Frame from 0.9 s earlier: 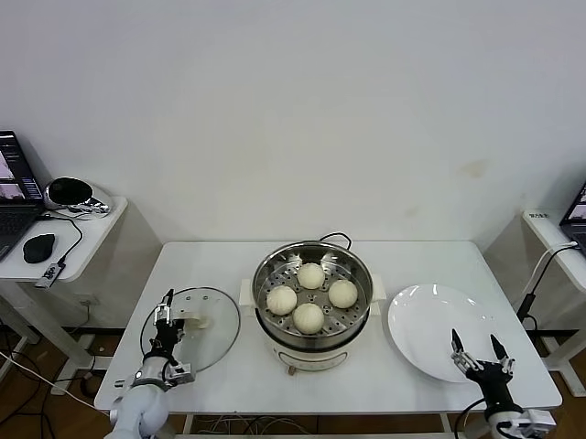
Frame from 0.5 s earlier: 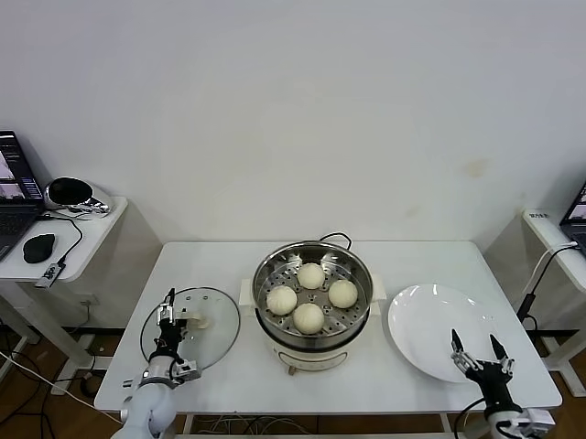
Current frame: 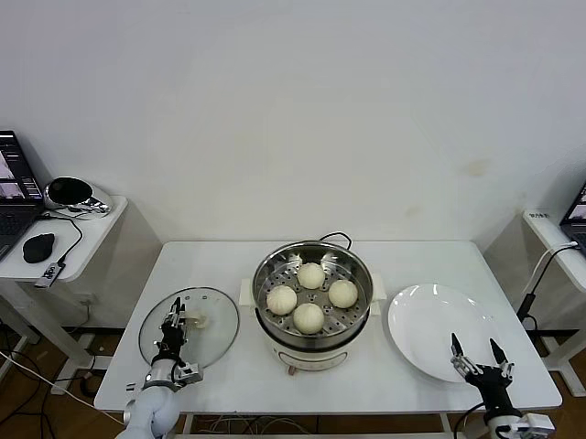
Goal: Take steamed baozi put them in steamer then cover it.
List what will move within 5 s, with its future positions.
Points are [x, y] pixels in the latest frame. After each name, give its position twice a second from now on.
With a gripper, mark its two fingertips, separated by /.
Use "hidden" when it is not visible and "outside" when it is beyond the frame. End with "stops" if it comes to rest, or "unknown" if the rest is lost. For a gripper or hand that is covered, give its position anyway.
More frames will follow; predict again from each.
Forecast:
glass lid with cream handle: [189, 329] [179, 324] [178, 308] [177, 291] [215, 279] [263, 276] [287, 280] [306, 285] [316, 288] stops
robot's left gripper: [182, 294]/[187, 303] [171, 294]/[172, 296] [141, 273]/[143, 274] [152, 254]/[154, 257] [201, 240]/[203, 242] [256, 236]/[257, 238] [301, 242]/[301, 245] [313, 244]/[313, 246] [314, 250]/[314, 252] [311, 251]/[311, 254] [309, 253]/[309, 255]
robot's right gripper: [490, 340]/[455, 334] [493, 338]/[457, 332] [496, 329]/[460, 323] [495, 331]/[459, 324] [491, 333]/[456, 326] [493, 333]/[457, 324] [491, 331]/[456, 322] [491, 332]/[456, 323] [489, 333]/[454, 325] [487, 334]/[452, 325] [485, 335]/[450, 327]

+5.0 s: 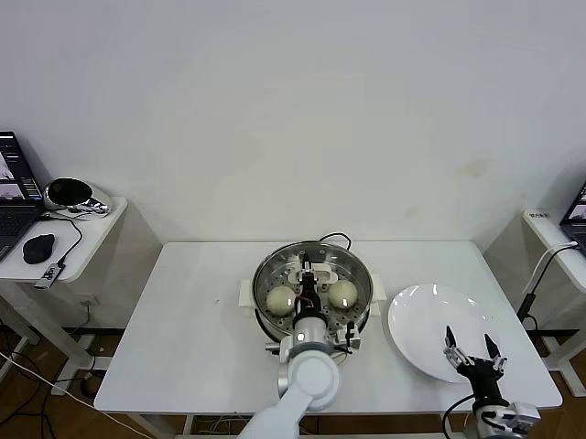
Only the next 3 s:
robot's left gripper: [309, 253]/[309, 255] [310, 251]/[311, 259] [313, 246]/[317, 272] [308, 251]/[316, 280] [234, 251]/[261, 277] [186, 298]/[226, 312] [174, 349]/[215, 358]
robot's right gripper: [485, 335]/[450, 327] [484, 336]/[449, 327] [484, 336]/[449, 328] [482, 337]/[447, 329] [467, 339]/[431, 334] [450, 351]/[414, 349] [442, 368]/[406, 368]

